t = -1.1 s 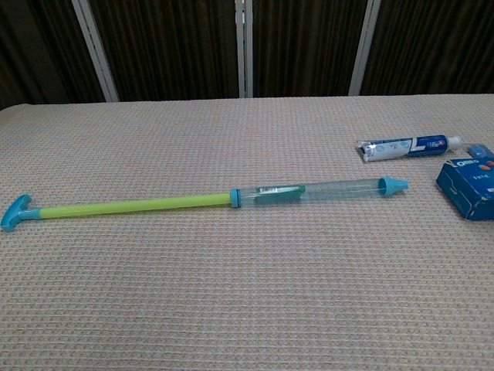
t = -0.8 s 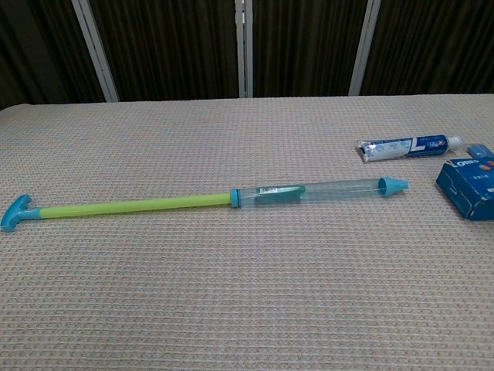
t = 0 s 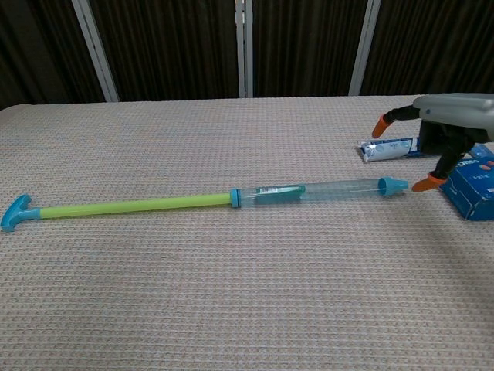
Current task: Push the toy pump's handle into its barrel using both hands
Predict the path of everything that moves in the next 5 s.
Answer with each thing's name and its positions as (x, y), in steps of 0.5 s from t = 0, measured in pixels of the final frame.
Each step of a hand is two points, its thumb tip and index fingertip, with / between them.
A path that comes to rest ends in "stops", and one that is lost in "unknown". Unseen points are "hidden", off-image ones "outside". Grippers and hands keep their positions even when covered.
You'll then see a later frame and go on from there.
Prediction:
green and blue toy pump with clear barrel: (210, 200) (210, 200) (210, 200) (210, 199) (222, 204) (226, 210) (222, 213) (222, 213) (224, 205) (226, 193) (237, 190)
left robot hand: outside outside outside outside outside (24, 209)/(39, 188) (32, 224)/(46, 205) (35, 230)/(45, 214) (51, 220)/(58, 206) (76, 205)/(82, 191) (117, 200)/(122, 186)
right robot hand: (413, 189)/(374, 137) (373, 202)/(350, 169) (359, 204)/(345, 178) (352, 197)/(347, 182) (364, 202)/(360, 185) (371, 208)/(367, 192) (368, 209)/(364, 194) (370, 209)/(366, 193) (363, 205)/(358, 189) (349, 200)/(345, 183) (332, 198)/(328, 181)

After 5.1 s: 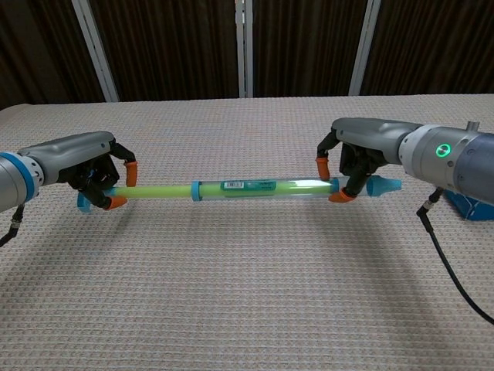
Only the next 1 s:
green and blue toy pump with clear barrel: (240, 189) (248, 190) (251, 210)
left robot hand: (126, 199)/(131, 185) (153, 202)/(157, 188) (127, 211)/(151, 137)
right robot hand: (329, 198)/(325, 181) (319, 199)/(315, 181) (342, 206)/(311, 136)

